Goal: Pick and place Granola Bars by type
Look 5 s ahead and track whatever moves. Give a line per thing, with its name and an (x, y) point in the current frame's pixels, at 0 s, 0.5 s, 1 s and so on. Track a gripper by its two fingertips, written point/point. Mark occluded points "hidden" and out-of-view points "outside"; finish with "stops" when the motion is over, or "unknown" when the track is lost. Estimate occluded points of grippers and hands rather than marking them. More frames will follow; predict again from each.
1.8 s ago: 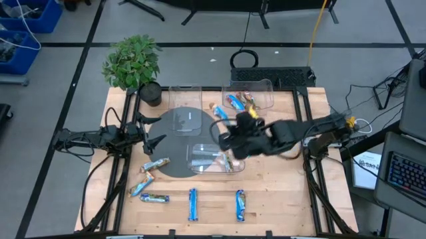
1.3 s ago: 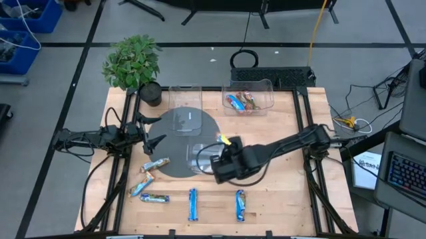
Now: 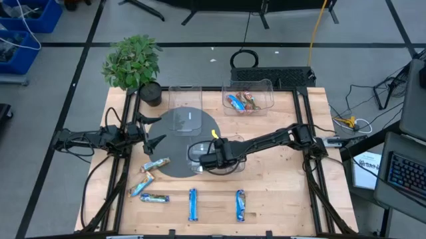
robot's right gripper: (224, 157)/(224, 157) (222, 156)/(227, 155) (219, 151)/(227, 149) (218, 134)/(226, 131) (215, 128)/(220, 119) (220, 164)/(215, 152) (228, 183)/(220, 172) (243, 186)/(235, 176) (253, 201)/(243, 195) (253, 207)/(241, 202) (248, 205)/(237, 202)

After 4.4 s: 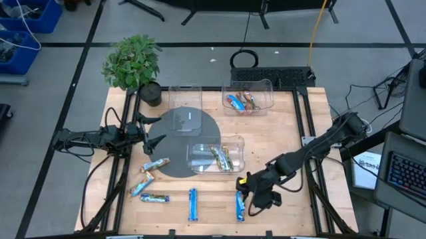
blue granola bar: (240, 205) (240, 205) (240, 205) (238, 205) (225, 201) (209, 196) (193, 191) (192, 164) (192, 135) (190, 118) (186, 112)
robot's left gripper: (161, 119)/(165, 135) (161, 119)/(165, 135) (161, 119)/(165, 135) (161, 119)/(165, 135) (161, 119)/(165, 135) (161, 118)/(165, 135) (162, 123)/(160, 137) (152, 110)/(149, 127) (166, 103)/(164, 124) (175, 98)/(174, 123) (189, 97)/(190, 122)
robot's right gripper: (254, 207)/(242, 202) (247, 206)/(236, 202) (247, 201)/(238, 197) (241, 198)/(240, 198) (230, 201)/(230, 201) (220, 198)/(220, 198) (199, 191)/(199, 190) (188, 164)/(188, 163) (197, 135)/(197, 135) (194, 113)/(194, 112) (188, 115)/(189, 115)

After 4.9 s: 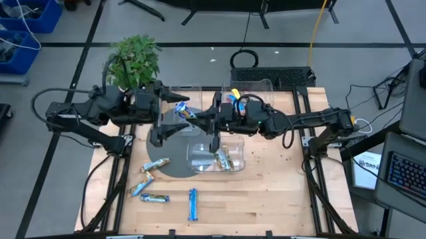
blue granola bar: (186, 112) (186, 112) (186, 112) (186, 106) (187, 100) stops
robot's left gripper: (189, 97)/(190, 123) (192, 104)/(192, 117) (192, 109)/(192, 111) (192, 102)/(192, 103) (193, 94)/(193, 96) stops
robot's right gripper: (188, 115)/(189, 115) (188, 116)/(188, 115) (188, 119)/(189, 115) (225, 135)/(224, 119) (257, 130)/(255, 115) (267, 153)/(261, 140) (270, 149)/(267, 137) (275, 145)/(272, 133) (278, 142)/(276, 129) (278, 140)/(276, 128) (269, 146)/(269, 135)

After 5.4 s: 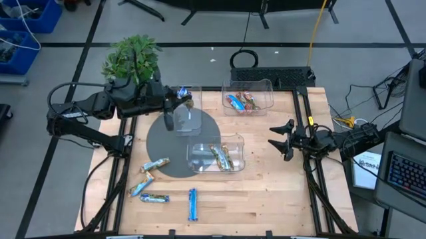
light blue granola bar: (219, 158) (219, 158) (219, 158) (219, 158) (219, 158) (218, 163) (218, 165) stops
blue granola bar: (185, 98) (185, 107) (186, 117) (186, 126) (186, 129) (188, 135) (186, 136) (183, 137) stops
pale blue granola bar: (155, 165) (155, 165) (155, 165) (155, 165) (155, 165) (157, 171) (158, 175) stops
clear plastic container: (216, 155) (216, 155) (216, 155) (216, 155) (216, 155) (216, 160) (216, 163) stops
clear plastic container: (185, 111) (185, 111) (185, 111) (185, 111) (185, 112) (193, 118) (192, 122) (188, 125) stops
round gray mat: (184, 142) (184, 142) (184, 142) (184, 142) (184, 142) (186, 151) (186, 155) stops
robot's left gripper: (191, 92)/(191, 93) (195, 97)/(195, 98) (193, 114)/(193, 114) (190, 126)/(190, 127) (189, 127)/(189, 131) (189, 125)/(189, 135) (188, 115)/(188, 128) (190, 116)/(189, 129) (176, 135)/(174, 149) (162, 153)/(161, 167) (160, 151)/(158, 165)

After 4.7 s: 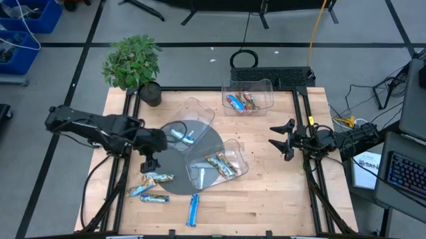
robot's left gripper: (161, 151)/(160, 166) (157, 149)/(155, 164) (159, 149)/(156, 168) (157, 163)/(156, 180) (160, 169)/(159, 186) (163, 167)/(163, 183) (165, 168)/(164, 184) (166, 172)/(166, 175) (167, 166)/(167, 166) (171, 147)/(171, 147) (188, 137)/(188, 137)

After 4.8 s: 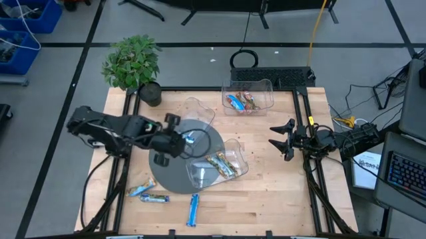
robot's left gripper: (180, 139)/(180, 139) (200, 143)/(200, 143) (211, 155)/(211, 155) (216, 163)/(216, 163) (211, 171)/(211, 171) (214, 172)/(212, 172) (216, 167)/(210, 170) (221, 151)/(210, 159) (207, 117)/(203, 135) (168, 112)/(174, 130) (154, 137)/(161, 154)

